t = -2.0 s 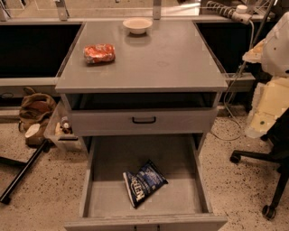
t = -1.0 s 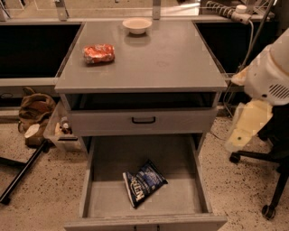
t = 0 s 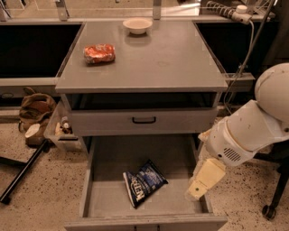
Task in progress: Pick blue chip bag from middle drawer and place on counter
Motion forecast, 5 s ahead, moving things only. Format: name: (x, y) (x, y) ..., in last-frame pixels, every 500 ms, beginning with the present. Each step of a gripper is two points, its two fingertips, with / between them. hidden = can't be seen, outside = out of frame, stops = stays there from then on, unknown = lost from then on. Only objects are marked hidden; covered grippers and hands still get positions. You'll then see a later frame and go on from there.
robot gripper: (190, 197)/(199, 137) (179, 203)/(192, 147) (161, 207)/(178, 156) (143, 203)/(163, 158) (131, 186)/(152, 149) (129, 188)/(149, 152) (125, 191)/(141, 162) (122, 190)/(139, 162) (122, 189)/(139, 162) (125, 189)/(139, 164) (127, 188)/(136, 170)

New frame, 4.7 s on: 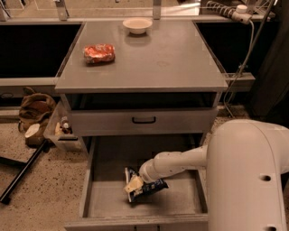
blue chip bag: (145, 181) (145, 182) (144, 179) (147, 170) (156, 152) (167, 145) (177, 138) (186, 126) (188, 102) (191, 78) (190, 70)
robot gripper: (126, 189)/(139, 166) (127, 187)/(135, 172) (129, 181)/(134, 173) (134, 170)/(136, 165) (144, 150)/(146, 145) (155, 143)/(157, 138) (166, 136)/(169, 131) (175, 122)/(177, 117) (177, 97)/(180, 91) (180, 71)/(182, 65) (179, 63)/(182, 57)

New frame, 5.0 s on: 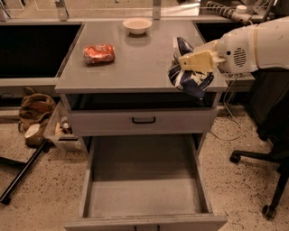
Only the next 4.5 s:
blue chip bag: (190, 70) (183, 52) (170, 49) (158, 58) (154, 75) (150, 70) (138, 56) (131, 49) (131, 55) (131, 62)
robot gripper: (179, 63)/(182, 57) (174, 45)/(176, 41) (161, 44)/(163, 39) (149, 55)/(151, 50) (144, 76)/(145, 70) (139, 69)/(141, 64) (128, 52)/(130, 47) (120, 44)/(122, 40) (121, 52)/(123, 47) (121, 60)/(123, 55)

